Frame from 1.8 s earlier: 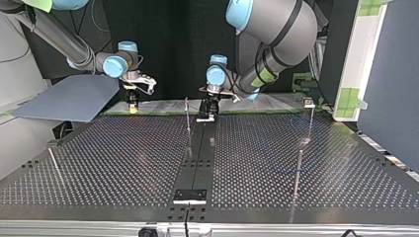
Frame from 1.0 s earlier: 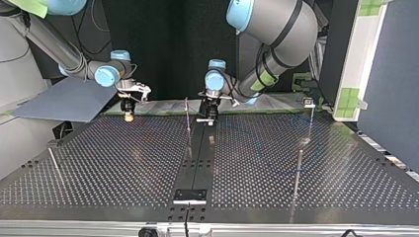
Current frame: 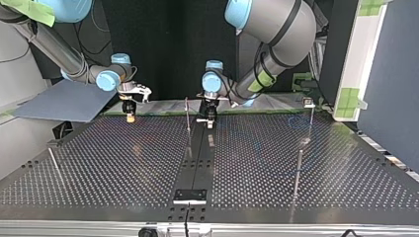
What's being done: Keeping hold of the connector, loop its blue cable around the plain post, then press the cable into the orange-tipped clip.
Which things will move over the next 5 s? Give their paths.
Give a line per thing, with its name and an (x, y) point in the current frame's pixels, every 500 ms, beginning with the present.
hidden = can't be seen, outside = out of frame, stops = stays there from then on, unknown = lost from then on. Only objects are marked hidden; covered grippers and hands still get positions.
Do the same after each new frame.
robot's left gripper: (210, 126) (209, 120) (201, 109) (188, 96) (189, 92) (189, 91) (190, 90) (192, 90) (194, 89) (195, 89) (199, 88)

